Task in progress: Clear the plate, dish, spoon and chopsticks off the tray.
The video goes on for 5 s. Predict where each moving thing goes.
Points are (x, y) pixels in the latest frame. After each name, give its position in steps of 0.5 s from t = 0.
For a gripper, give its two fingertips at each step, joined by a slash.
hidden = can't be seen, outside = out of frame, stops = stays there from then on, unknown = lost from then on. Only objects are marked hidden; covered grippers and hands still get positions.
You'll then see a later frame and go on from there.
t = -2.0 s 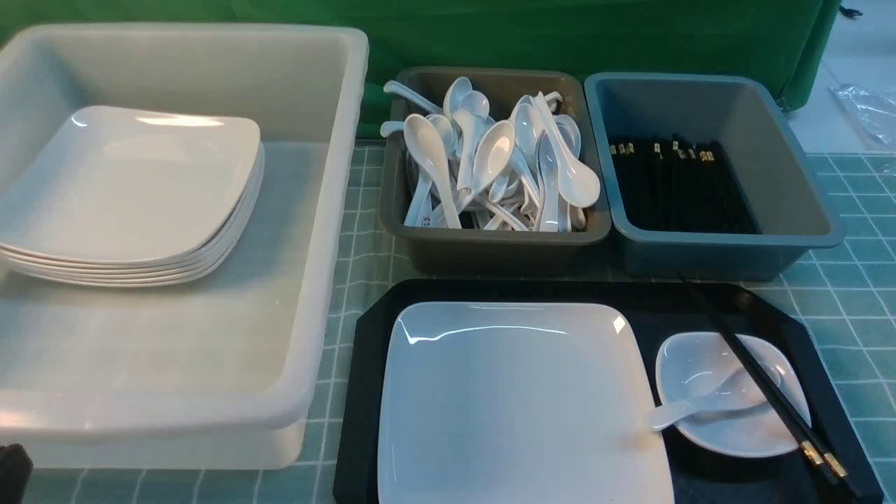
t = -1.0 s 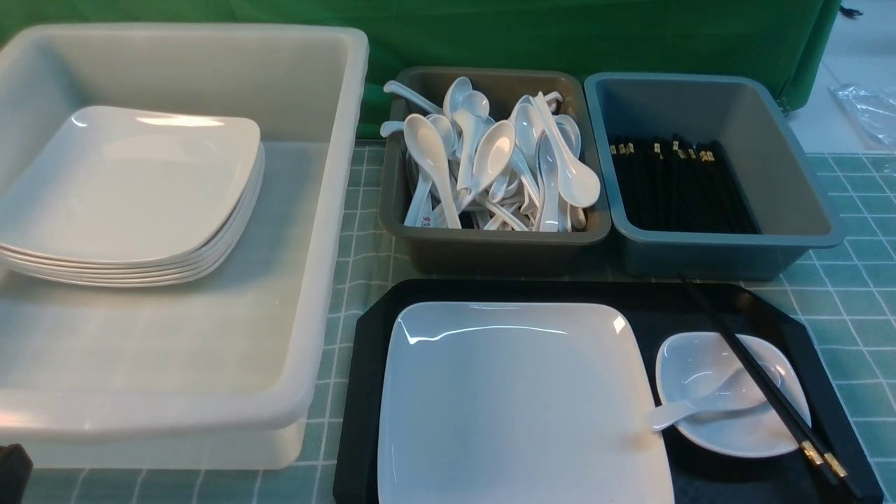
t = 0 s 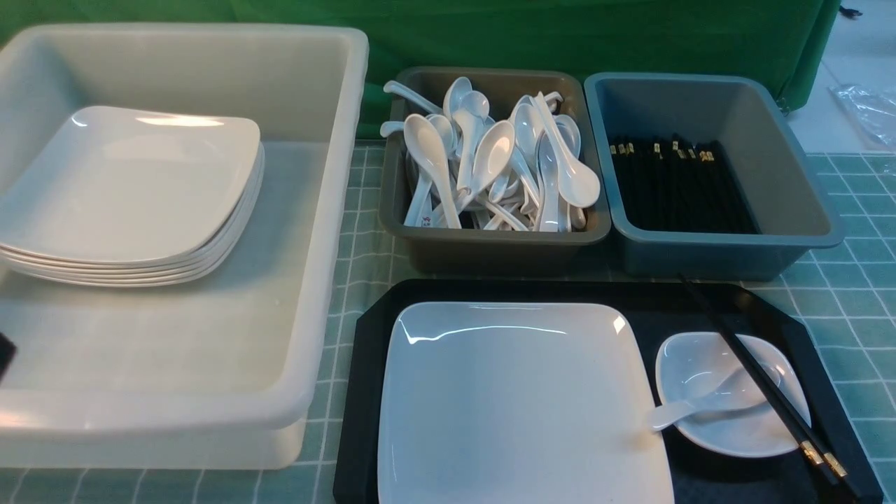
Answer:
black chopsticks: (764, 381) (764, 381) (764, 381) (764, 381) (764, 381) (764, 381) (765, 383) (763, 359) (749, 226) (721, 87) (697, 84)
robot's left gripper: outside (237, 377)/(239, 378) (349, 433)/(351, 435) (346, 409)/(348, 410) (292, 399)/(294, 402) (290, 409)/(291, 412) (290, 409)/(291, 412) (290, 409)/(291, 412) (289, 402)/(291, 405) (272, 332)/(275, 335) (273, 349)/(275, 352)
robot's right gripper: outside outside outside outside (760, 393)/(797, 376) (766, 401)/(806, 382) (753, 415)/(791, 397) (767, 421)/(781, 415) (814, 401)/(828, 393) (704, 97)/(719, 94) (683, 108)/(702, 107)

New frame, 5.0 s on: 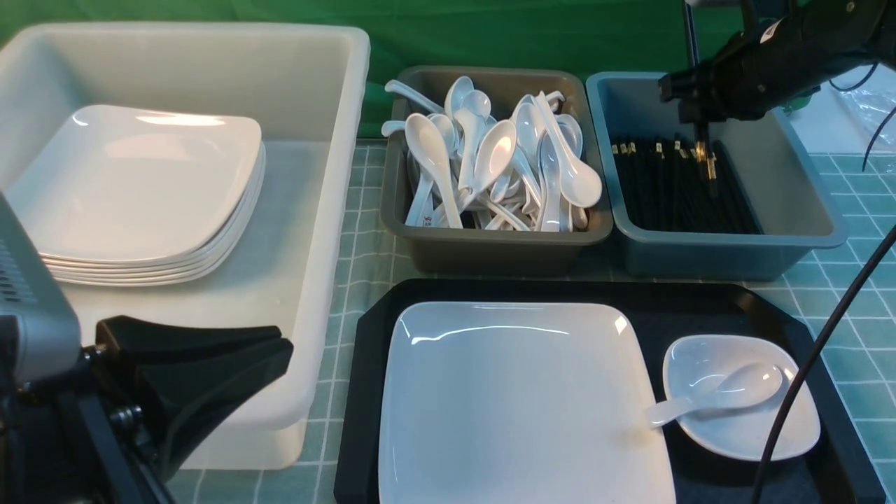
black chopsticks: (697, 84) (691, 130) (686, 177) (685, 186) stops
white soup spoon: (718, 393) (718, 395) (717, 396) (715, 393) (716, 386) (724, 346) (636, 190) (562, 122) (539, 152) (520, 179) (518, 185)
robot's left gripper: (273, 349)/(275, 352) (272, 362)/(274, 365) (276, 376)/(278, 379) (276, 377)/(278, 380) (276, 377)/(278, 380) (276, 380)/(278, 383) (274, 364)/(276, 367) (270, 355)/(272, 358) (270, 355)/(272, 358) (270, 365)/(272, 368) (269, 364)/(271, 367)
robot's right gripper: (683, 108)/(702, 107) (744, 149)/(768, 140) (738, 404)/(748, 362) (710, 414)/(715, 369) (703, 401)/(705, 367) (715, 413)/(717, 390) (609, 141)/(631, 132) (521, 110)/(546, 110) (560, 93)/(591, 86) (757, 276)/(769, 267) (714, 460)/(748, 417)

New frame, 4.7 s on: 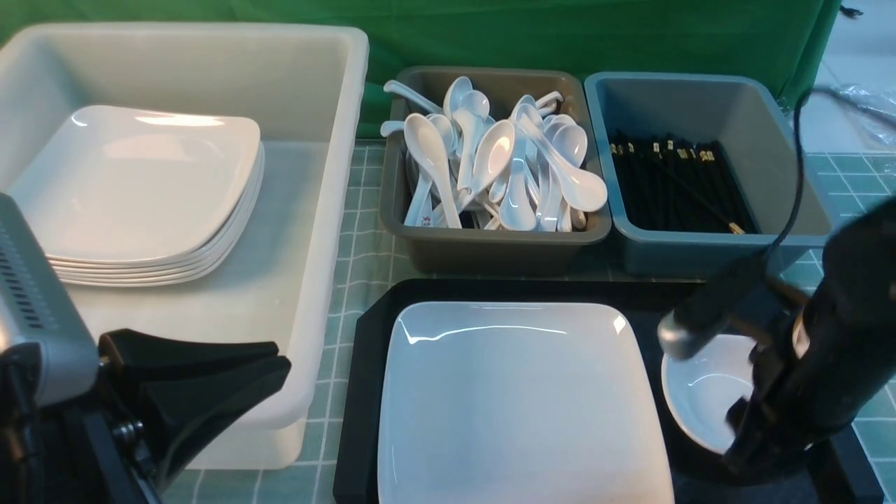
small white dish: (739, 396) (736, 384) (742, 341) (499, 260) (206, 260) (211, 320) (220, 344) (223, 344) (223, 344) (223, 344) hidden
robot's left gripper: (270, 365)/(272, 368) (269, 365)/(271, 368) (270, 376)/(272, 379) (60, 358)/(62, 360) outside outside outside outside (55, 474)/(58, 477) (349, 448)/(350, 450) (421, 481)/(422, 503)
robot's right gripper: (753, 454)/(785, 418) (712, 458)/(737, 416) (721, 419)/(726, 411) (487, 234)/(491, 224) (188, 321)/(189, 313) (216, 348)/(217, 340) (231, 375)/(235, 343) (210, 236)/(224, 208) (526, 238)/(529, 235) (880, 446)/(883, 443) outside

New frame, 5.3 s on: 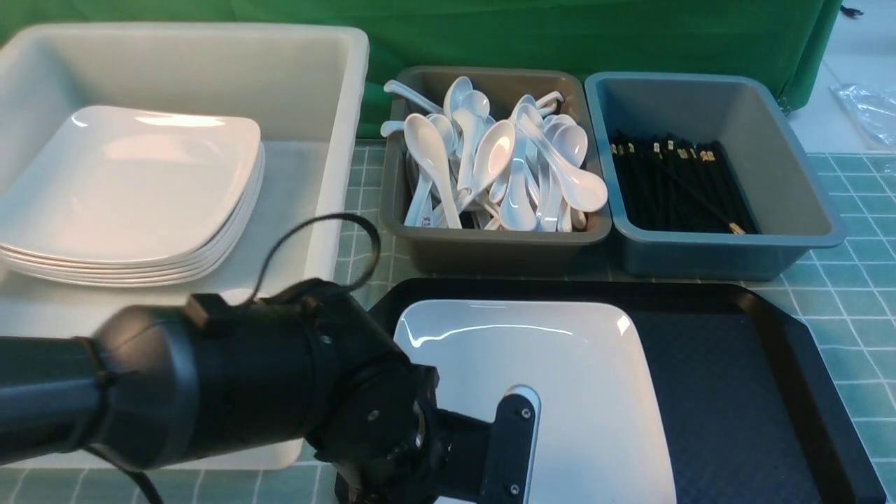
white square plate: (525, 410) (524, 404) (523, 399) (536, 436) (503, 386) (408, 267) (273, 152) (135, 140) (112, 158) (121, 171) (126, 180)
robot's left gripper: (430, 472)/outside (431, 475)/outside (442, 500)/outside (490, 502)/outside (440, 387)/(440, 396) (371, 292)/(372, 301) (214, 146)/(216, 154) (114, 70)/(117, 76) (150, 160)/(152, 164) (167, 210)/(170, 214) (158, 209)/(197, 248)

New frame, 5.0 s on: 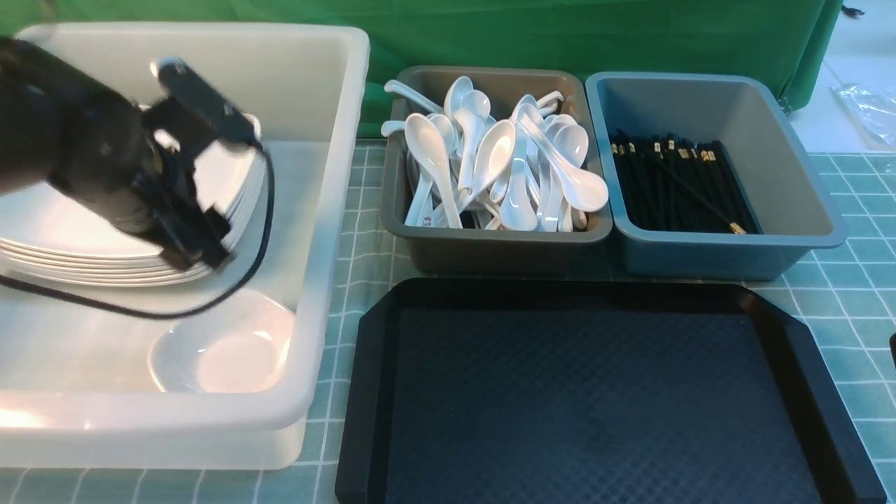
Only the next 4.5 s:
robot's left gripper: (163, 207)/(205, 245) (216, 262)/(217, 262) (163, 333)/(165, 334) (188, 427)/(190, 429) (190, 432)/(191, 433) (190, 432)/(191, 433) (190, 432)/(192, 434) (48, 404)/(50, 405) (51, 466)/(52, 466) (46, 463)/(48, 463)

